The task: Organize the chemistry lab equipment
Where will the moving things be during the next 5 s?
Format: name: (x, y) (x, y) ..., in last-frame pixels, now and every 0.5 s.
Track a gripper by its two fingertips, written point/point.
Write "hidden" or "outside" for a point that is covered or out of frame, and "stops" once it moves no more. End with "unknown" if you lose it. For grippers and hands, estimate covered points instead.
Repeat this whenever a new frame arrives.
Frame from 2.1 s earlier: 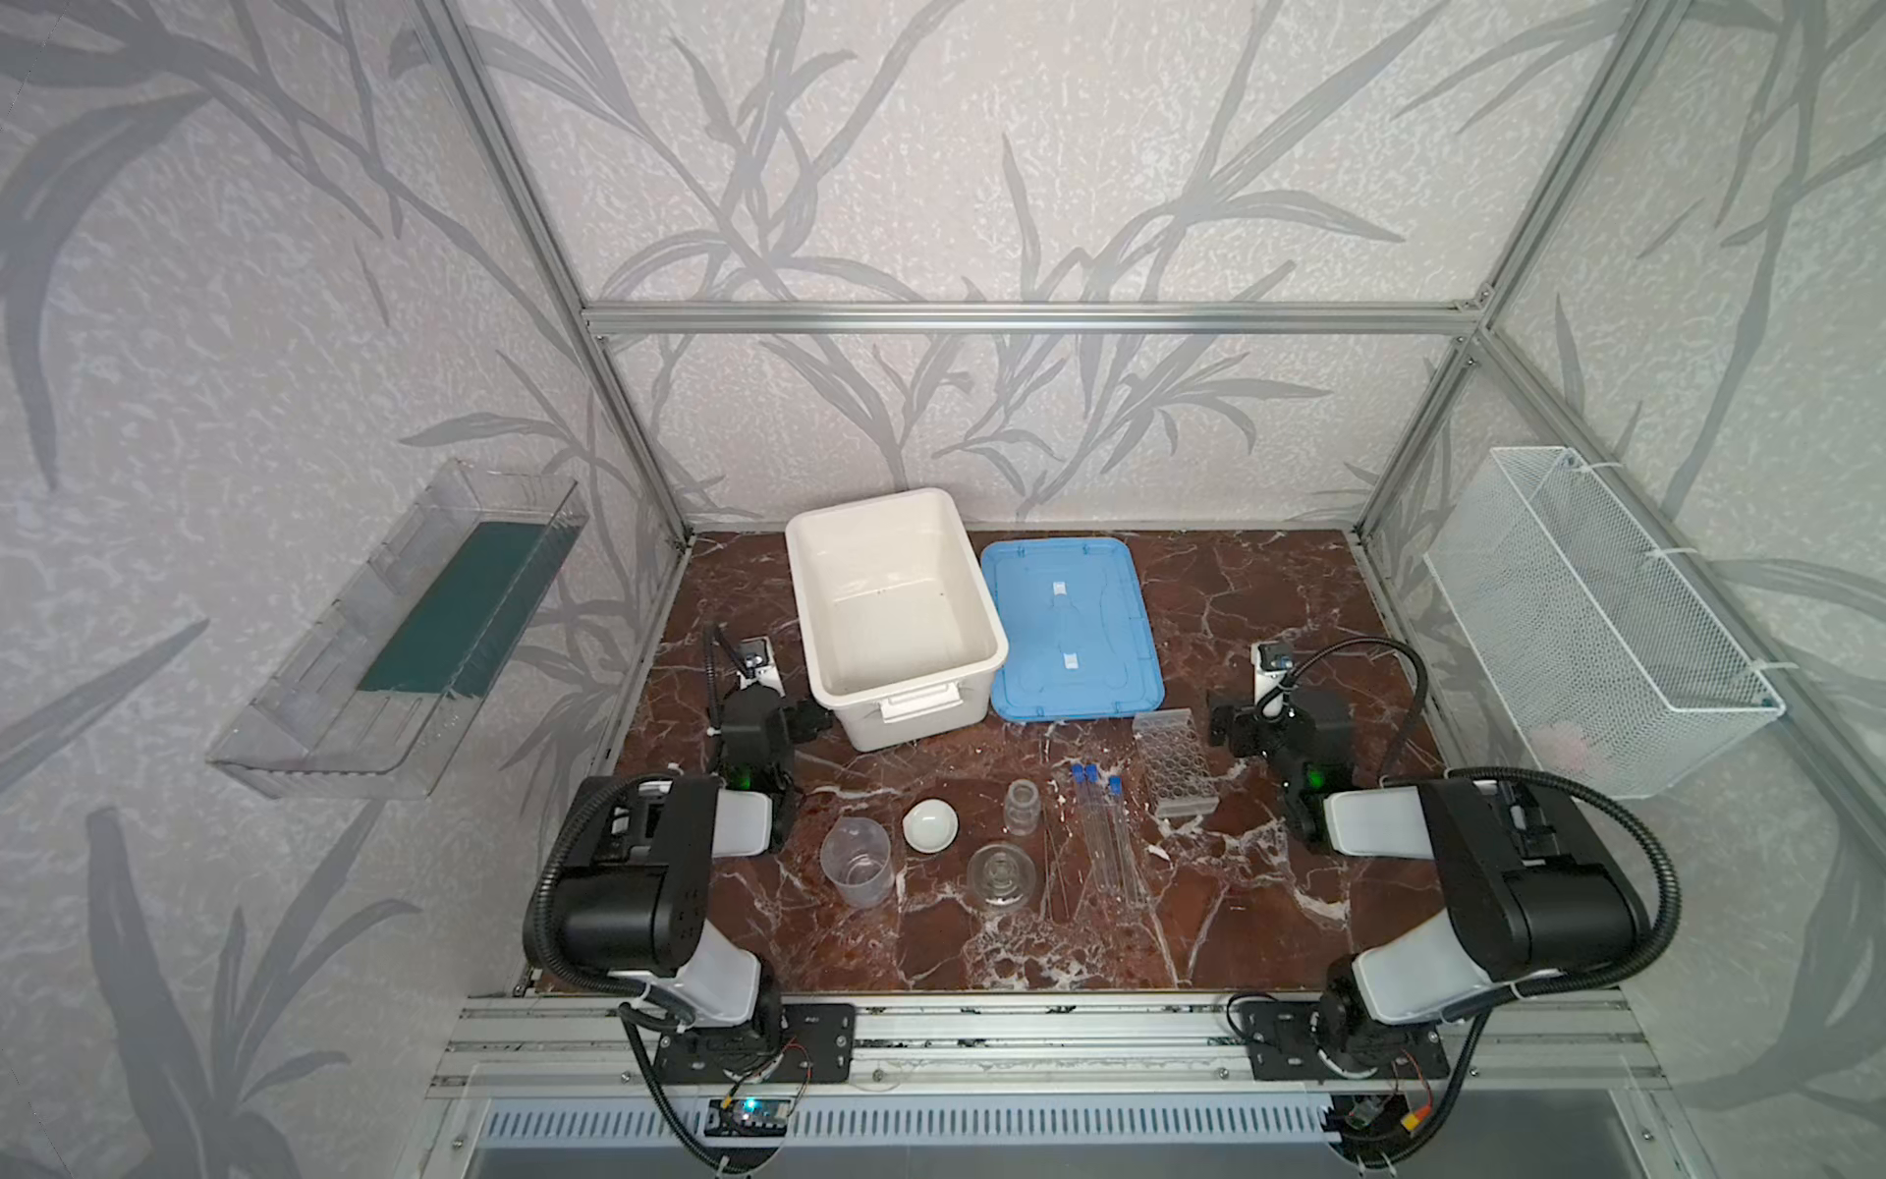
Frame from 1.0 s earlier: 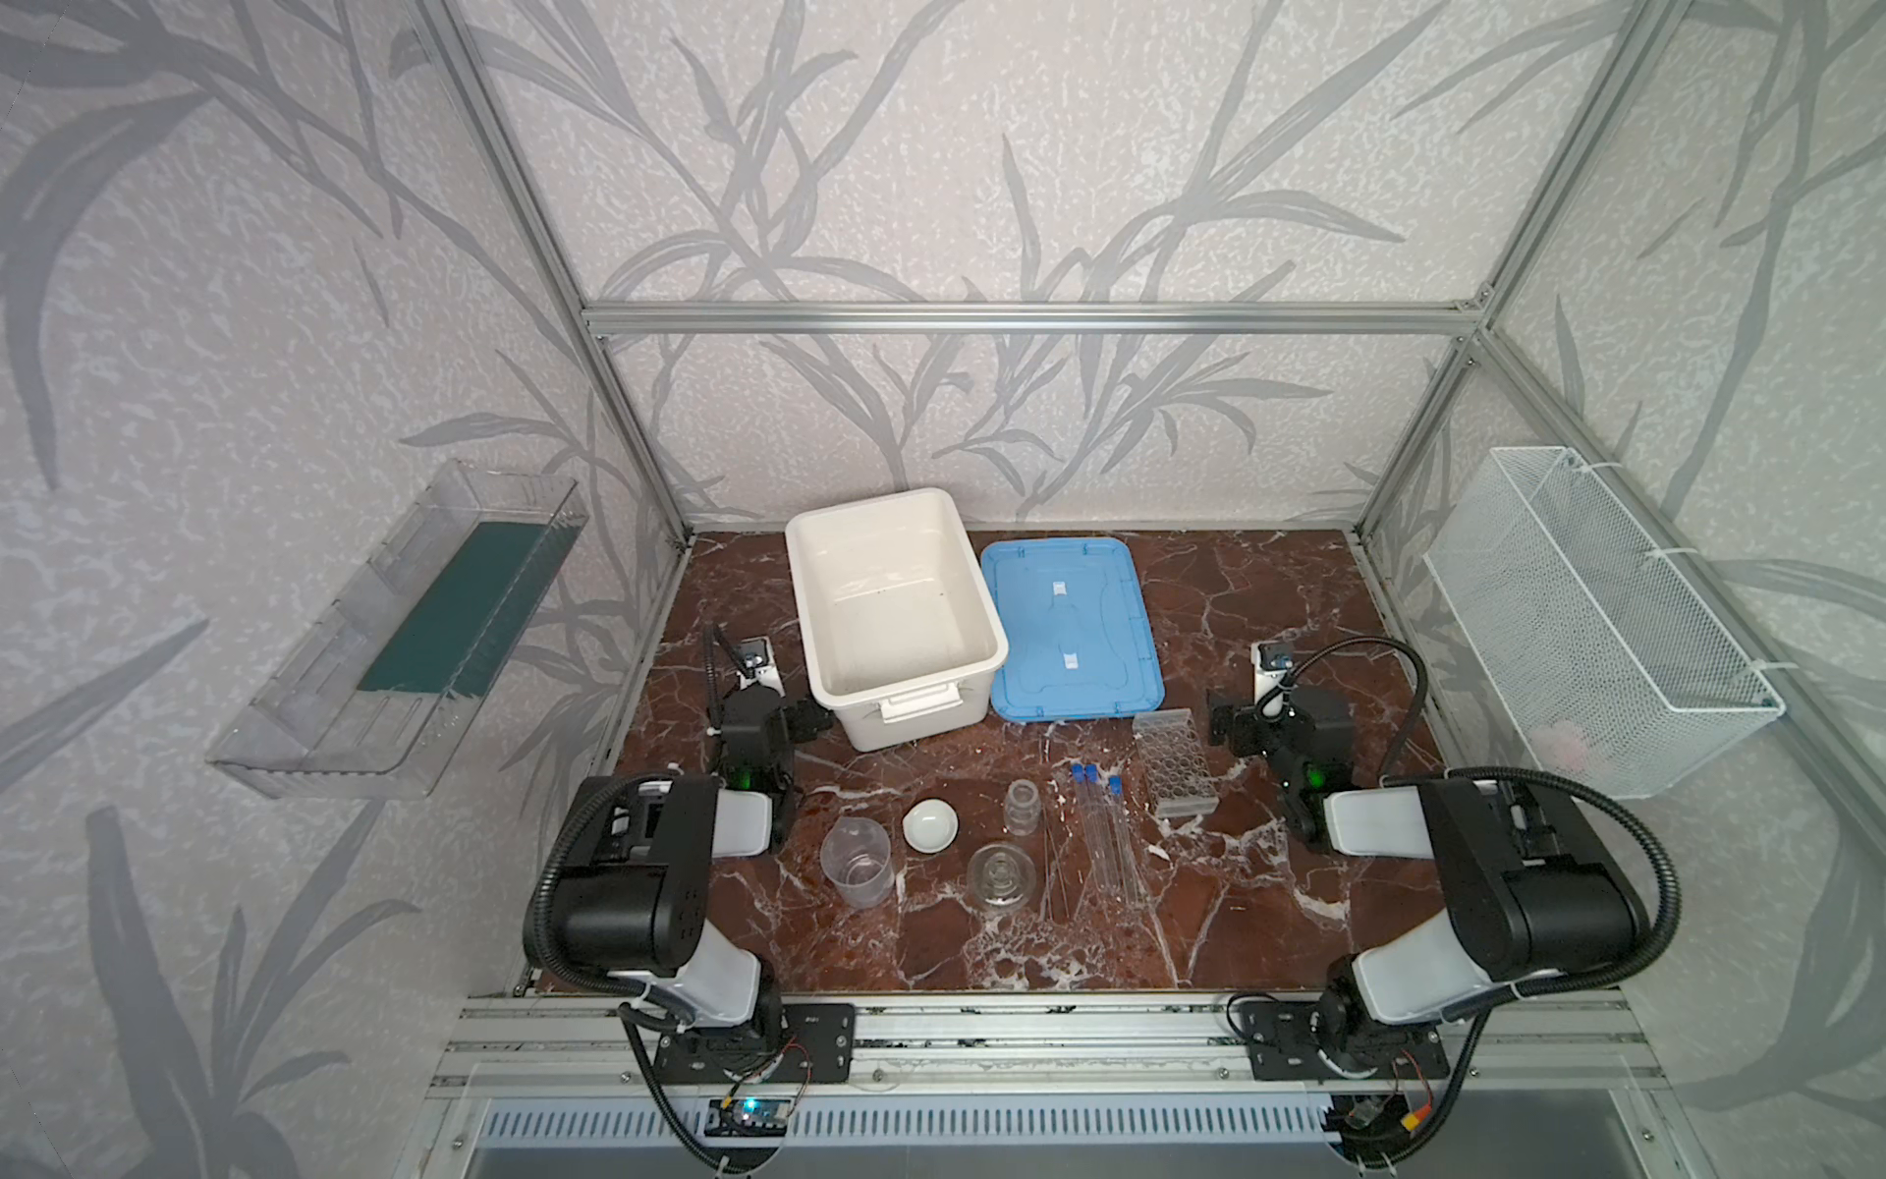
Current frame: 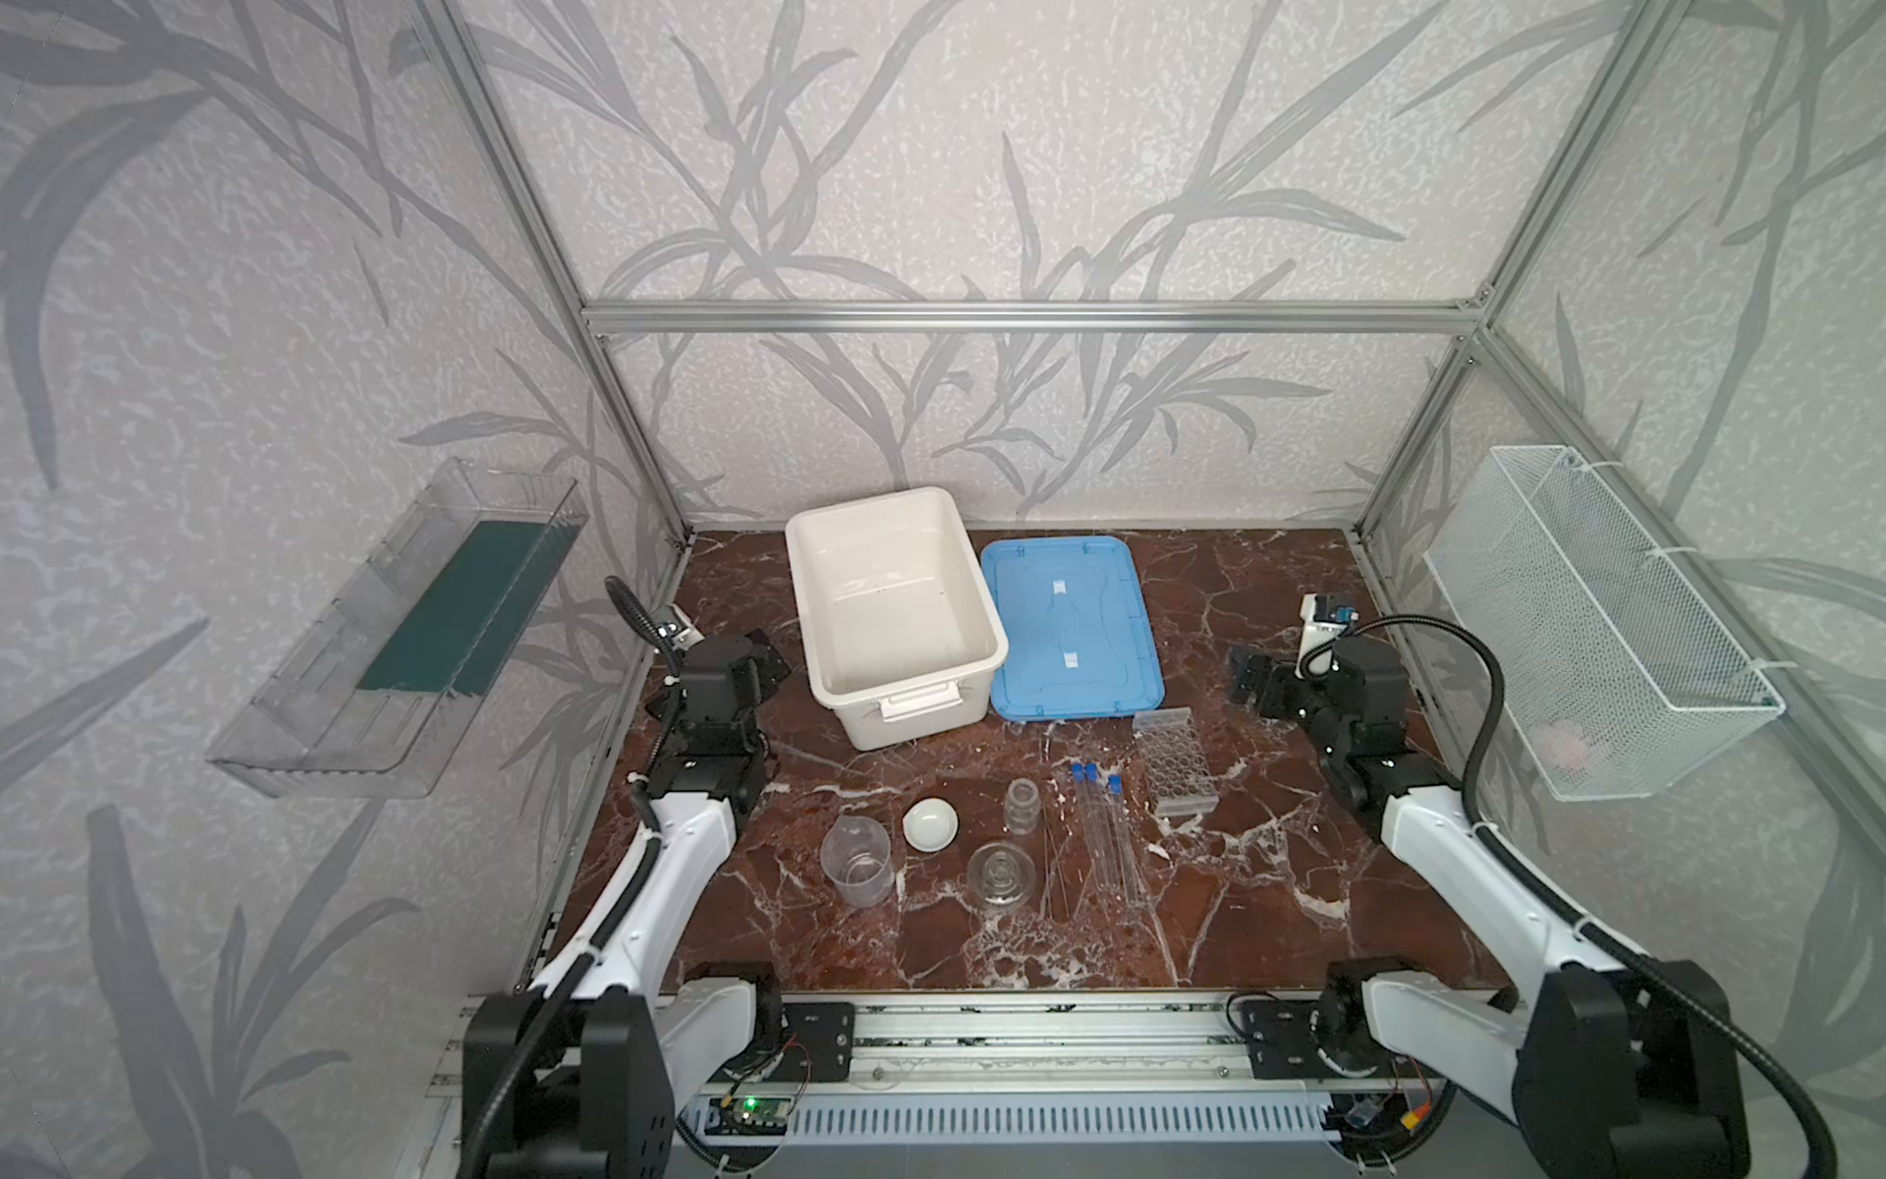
robot's left gripper: (679, 681)/(748, 636) (769, 625)/(853, 598) (1034, 718)/(1100, 730) (1103, 815)/(1140, 826) (1087, 839)/(1115, 846) (1069, 838)/(1093, 844) (1075, 835)/(1099, 840) (1072, 837)/(1090, 841) (1065, 844)/(1084, 849) (1065, 837)/(1080, 840) (1072, 820)/(1086, 822)
robot's right gripper: (1231, 651)/(1304, 660) (1194, 690)/(1256, 696) (1191, 728)/(1248, 735) (1191, 744)/(1249, 753) (1189, 752)/(1247, 759) (1189, 755)/(1247, 762) (1191, 756)/(1250, 763) (1195, 754)/(1256, 761) stops

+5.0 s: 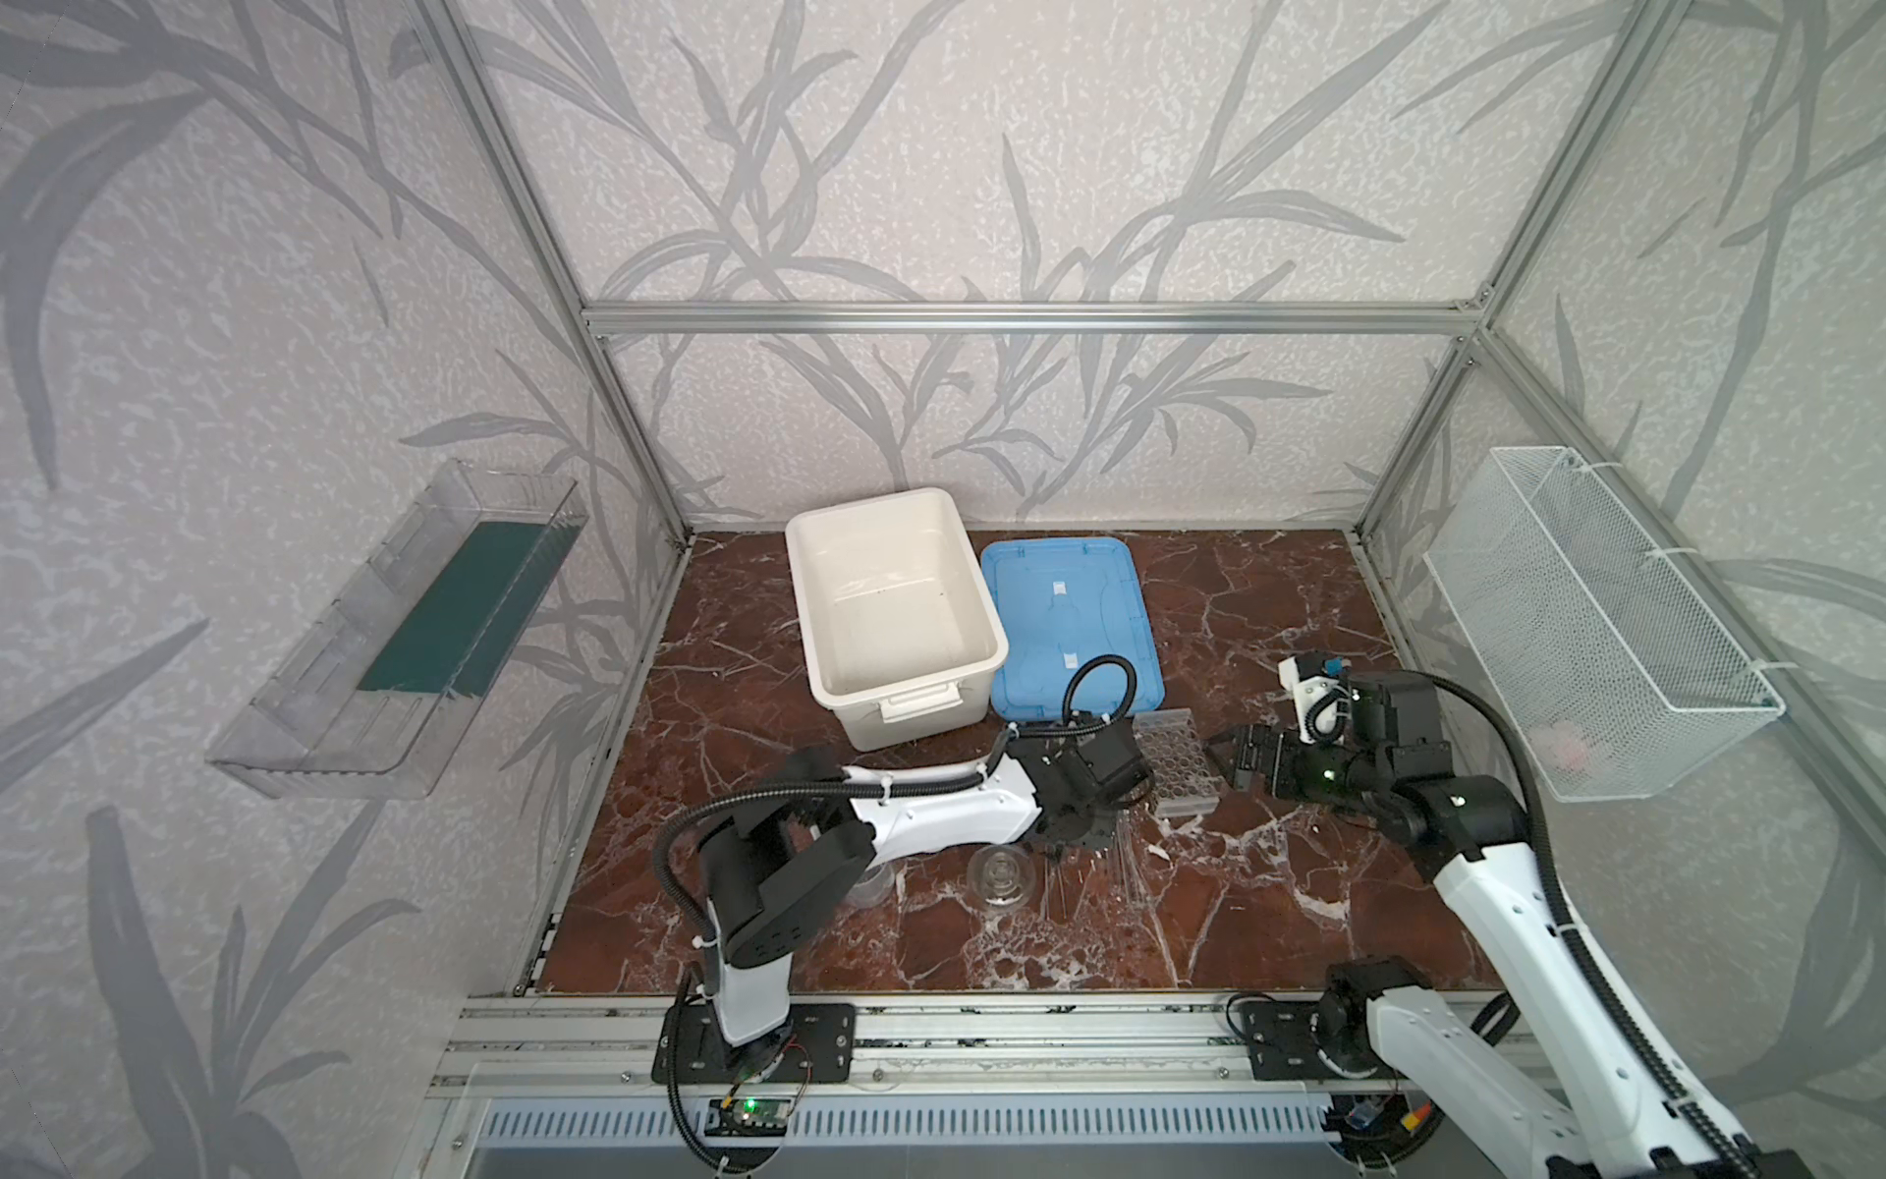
blue-capped test tube: (1102, 828) (1102, 828) (1102, 828) (1102, 828) (1102, 828) (1102, 828) (1119, 788) (1129, 776) (1136, 773) (1141, 772) (1158, 755)
robot's left gripper: (1072, 820)/(1086, 821) (1068, 826)/(1081, 827) (1067, 830)/(1086, 834) (1072, 830)/(1091, 835) (1077, 830)/(1090, 833) (1074, 826)/(1086, 830) (1100, 801)/(1112, 805) (1123, 787)/(1134, 792) (1129, 783)/(1141, 789) (1130, 784)/(1142, 790) (1107, 770)/(1175, 801)
robot's right gripper: (1205, 746)/(1269, 756) (1202, 745)/(1262, 757) (1204, 744)/(1265, 756) (1208, 745)/(1270, 757) (1210, 744)/(1272, 756) (1209, 743)/(1270, 755) (1196, 734)/(1248, 751) (1152, 720)/(1185, 732) (1139, 713)/(1158, 720) (1141, 724)/(1150, 728) (1155, 715)/(1164, 717)

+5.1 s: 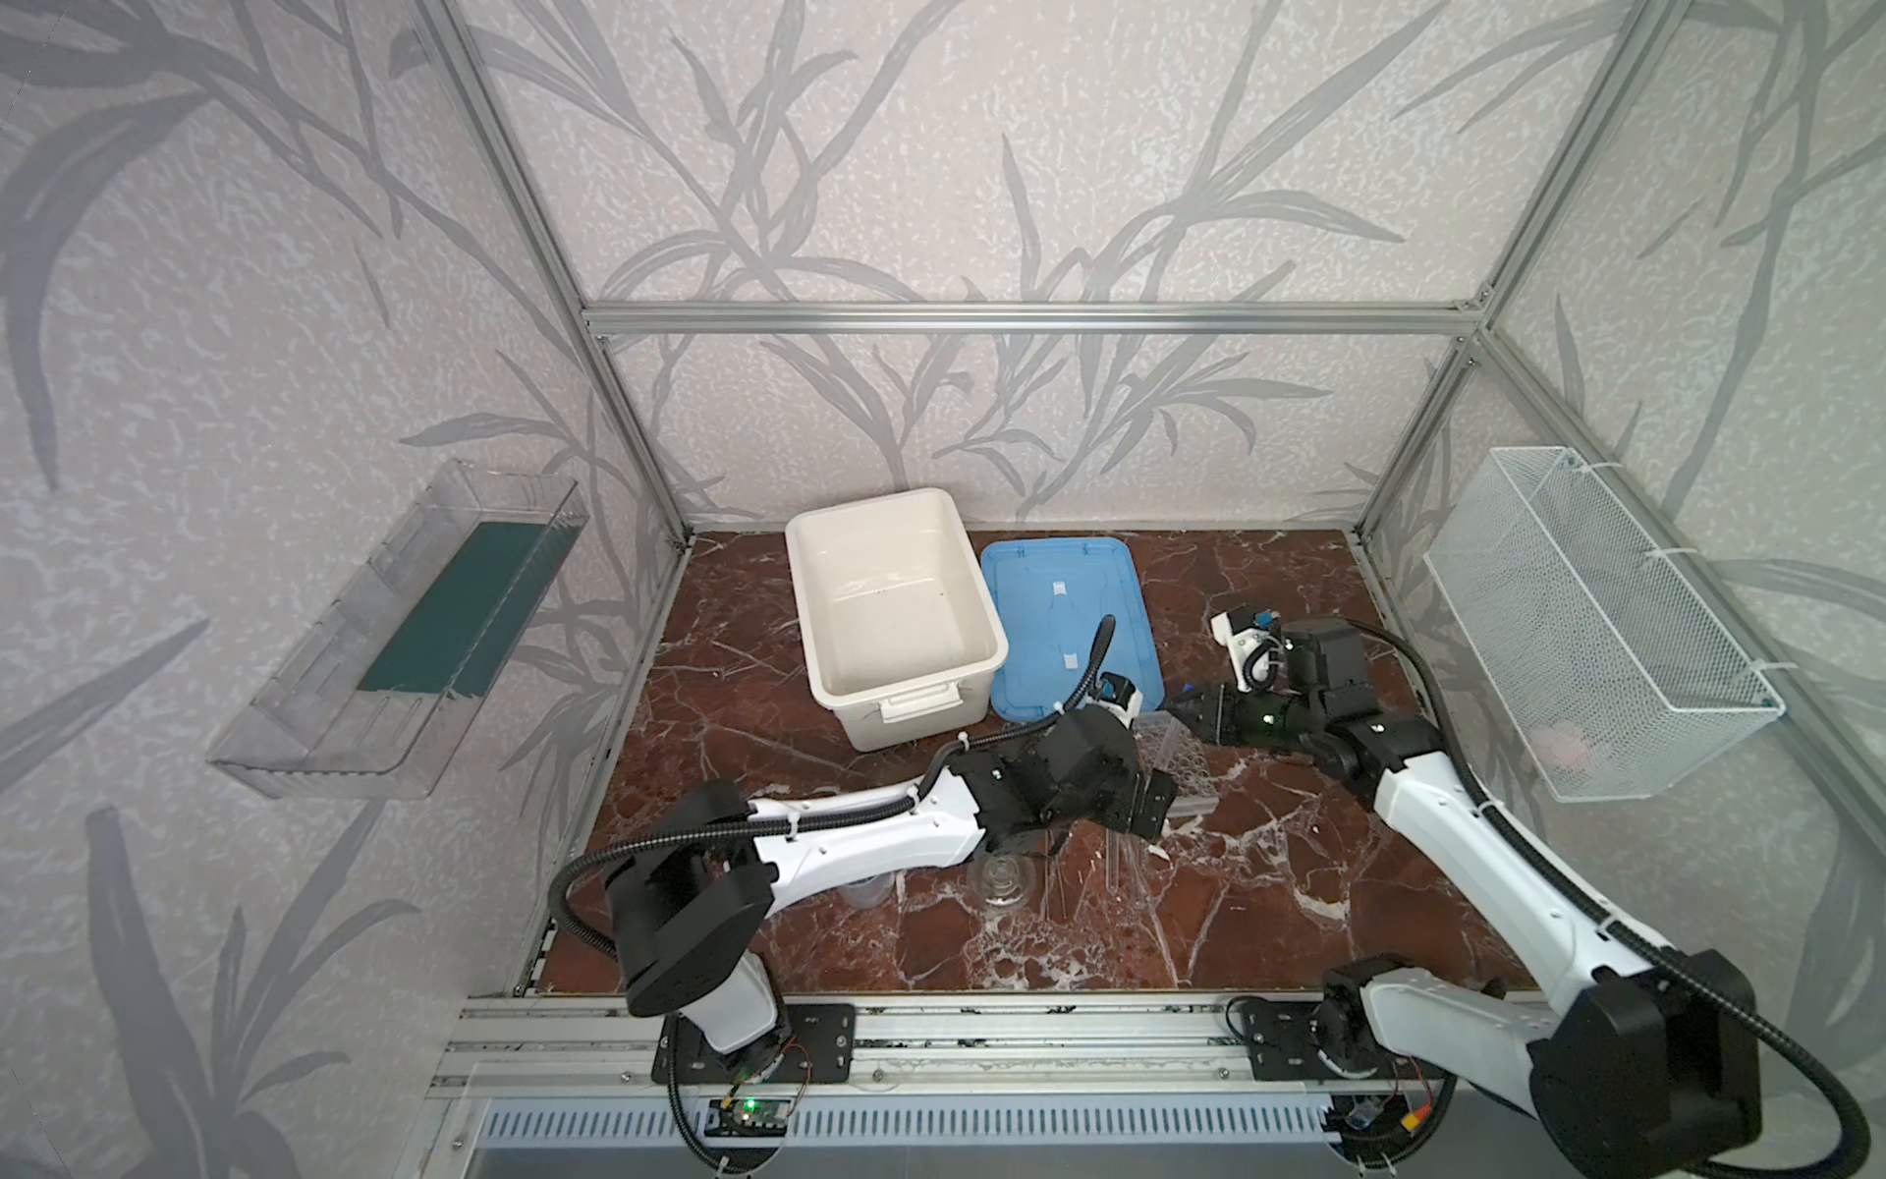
blue-capped test tube: (1161, 752) (1185, 715) stops
robot's left gripper: (1102, 763)/(1174, 790) (1111, 752)/(1186, 766) (1099, 766)/(1172, 778) (1099, 772)/(1172, 783) (1098, 773)/(1171, 783) (1082, 783)/(1154, 794) (1086, 826)/(1127, 835) (1085, 835)/(1116, 844) (1086, 837)/(1105, 843) stops
robot's right gripper: (1167, 705)/(1178, 707) (1208, 658)/(1220, 656) (1199, 644)/(1211, 642) (1196, 650)/(1208, 648) (1190, 662)/(1203, 660) (1181, 672)/(1228, 667) (1207, 677)/(1283, 680) (1210, 733)/(1283, 737) (1216, 737)/(1289, 744) stops

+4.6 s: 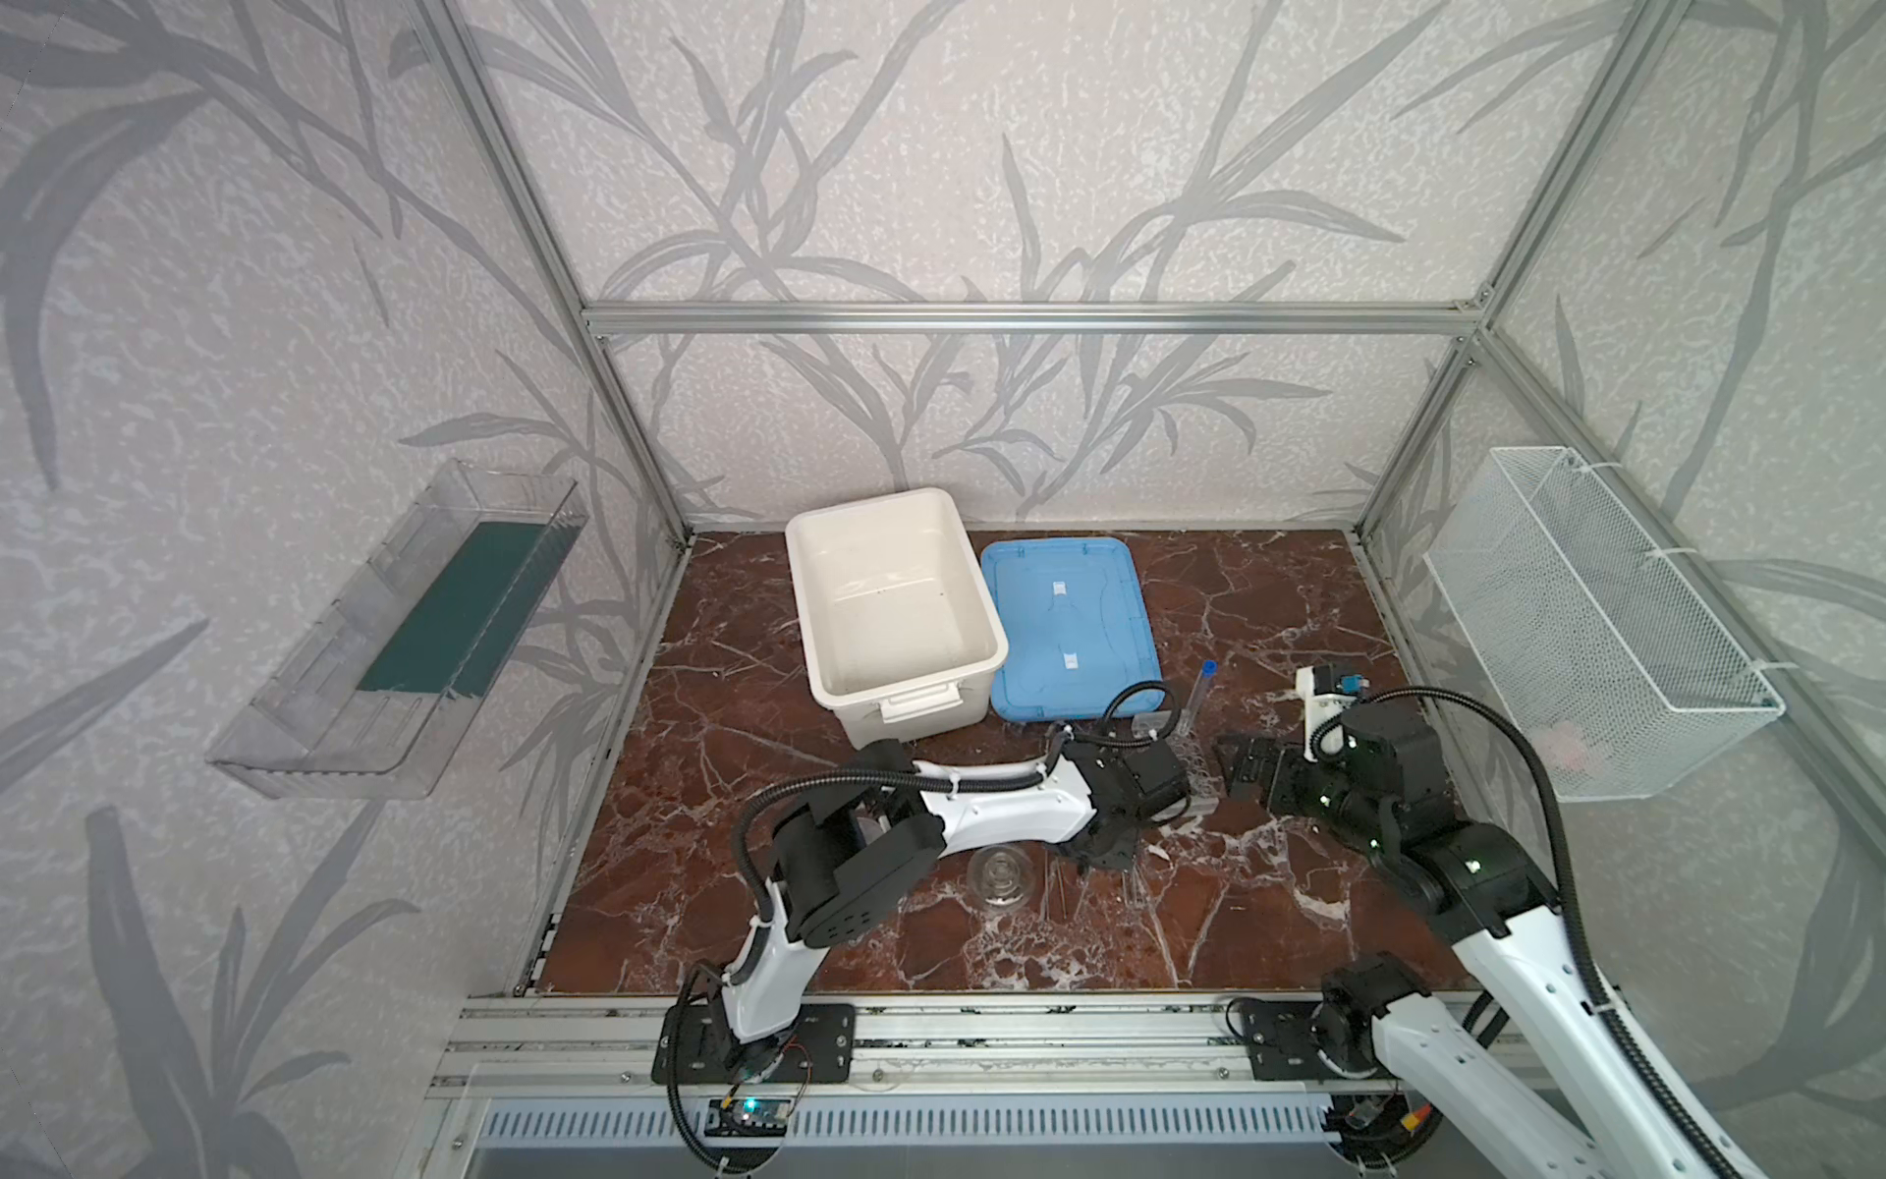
blue-capped test tube: (1090, 834) (1090, 834) (1120, 799) (1132, 796) (1132, 793) (1146, 787) (1181, 756) (1208, 730) stops
robot's left gripper: (1084, 844)/(1096, 847) (1084, 838)/(1096, 841) (1106, 817)/(1118, 821) (1124, 816)/(1135, 822) (1131, 816)/(1142, 822) (1121, 807)/(1160, 828) (1140, 768)/(1213, 786) (1119, 811)/(1192, 821) (1112, 800)/(1186, 808) stops
robot's right gripper: (1216, 742)/(1288, 751) (1213, 747)/(1285, 757) (1188, 745)/(1241, 758) (1137, 747)/(1167, 753) (1140, 740)/(1154, 743) (1149, 747)/(1159, 749) (1228, 704)/(1241, 703) (1219, 670)/(1233, 668) (1214, 681)/(1227, 679) (1211, 693)/(1225, 691) (1200, 703)/(1242, 699)

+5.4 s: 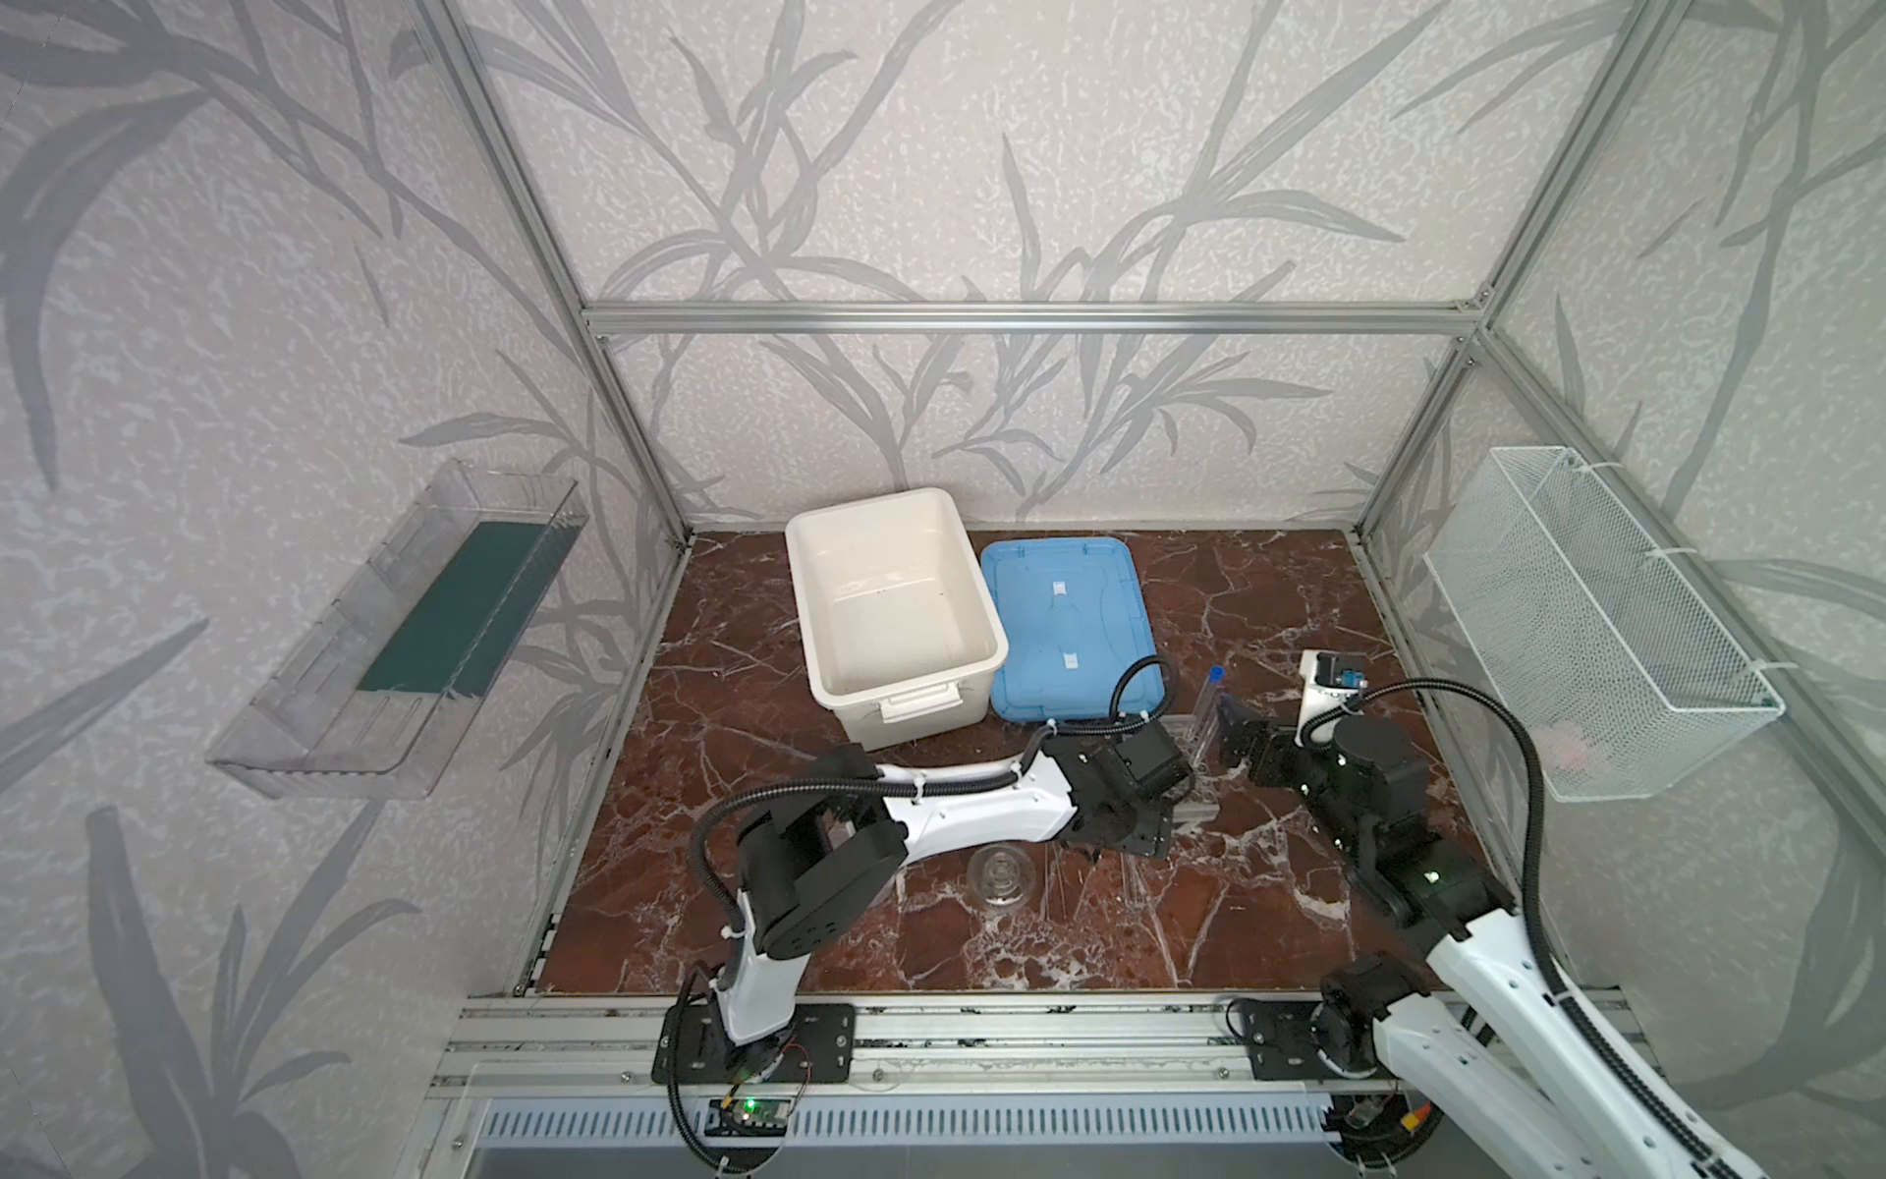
blue-capped test tube: (1123, 843) (1123, 843) (1123, 843) (1123, 843) (1123, 843) (1131, 834) (1148, 818) (1165, 810) (1188, 794) (1212, 779) (1224, 766)
robot's left gripper: (1099, 822)/(1159, 833) (1101, 855)/(1145, 869) (1106, 860)/(1133, 870) (1105, 858)/(1121, 864) (1092, 855)/(1103, 858) (1109, 846)/(1120, 849) (1136, 844)/(1148, 849) (1150, 840)/(1161, 846) (1150, 841)/(1163, 848) (1136, 819)/(1201, 852) (1147, 794)/(1217, 823)
robot's right gripper: (1222, 701)/(1300, 705) (1229, 765)/(1304, 774) (1233, 779)/(1307, 790) (1234, 779)/(1308, 790) (1229, 781)/(1303, 792) (1190, 782)/(1254, 793) (1162, 772)/(1210, 783) (1158, 762)/(1180, 767) (1160, 764)/(1170, 767) (1193, 743)/(1204, 744) (1228, 712)/(1241, 711)

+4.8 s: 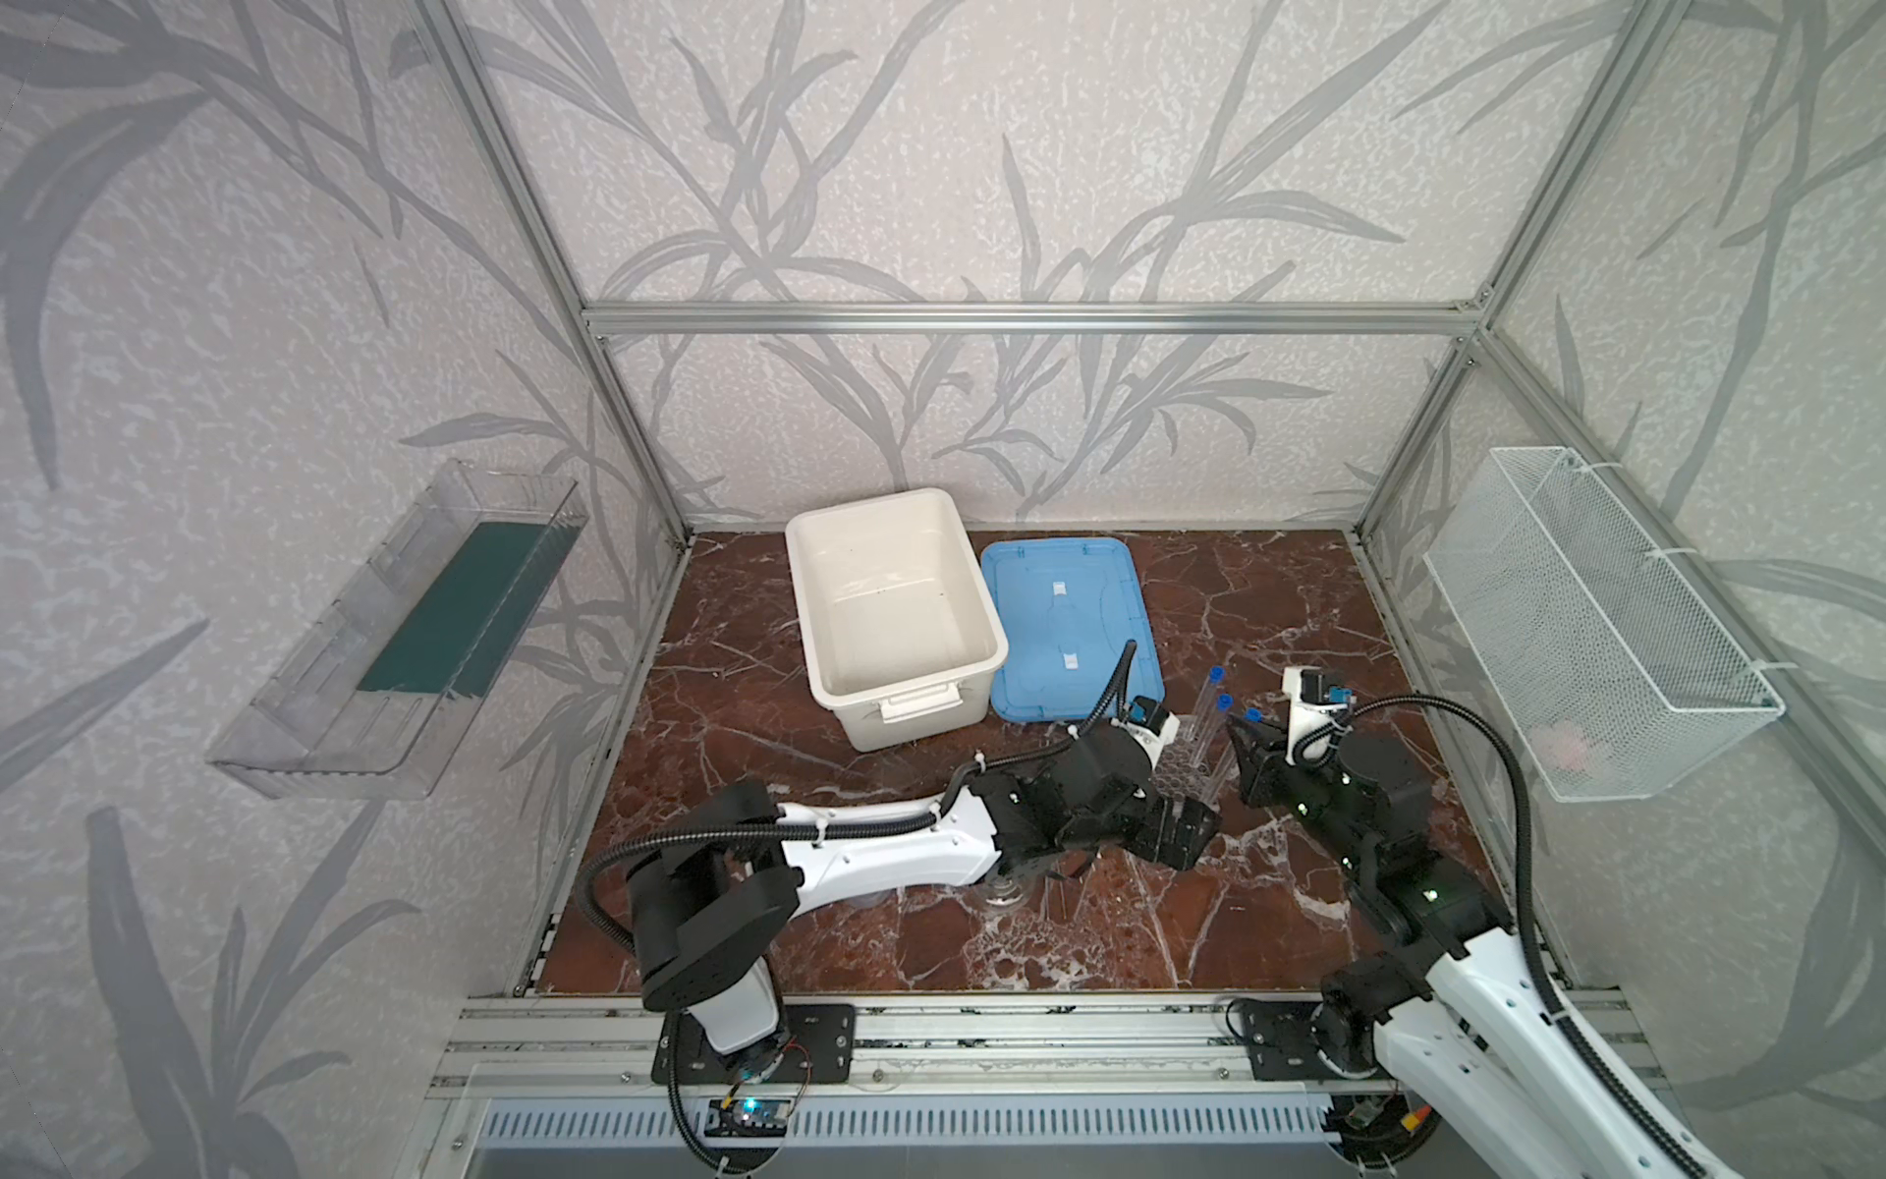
robot's left gripper: (1149, 793)/(1218, 823) (1142, 800)/(1213, 828) (1145, 796)/(1216, 823) (1146, 795)/(1216, 820) (1142, 798)/(1213, 822) (1128, 800)/(1198, 822) (1125, 798)/(1194, 819) (1122, 792)/(1191, 813) (1082, 648)/(1159, 663) (897, 571)/(978, 566) (776, 601)/(836, 573)
robot's right gripper: (1227, 720)/(1240, 719) (1228, 694)/(1242, 693) (1226, 701)/(1239, 700) (1229, 706)/(1242, 705) (1228, 714)/(1243, 713) (1227, 721)/(1243, 721) (1212, 736)/(1230, 736) (1206, 730)/(1273, 733) (1226, 710)/(1310, 707) (1181, 662)/(1264, 637) (1083, 663)/(1147, 630)

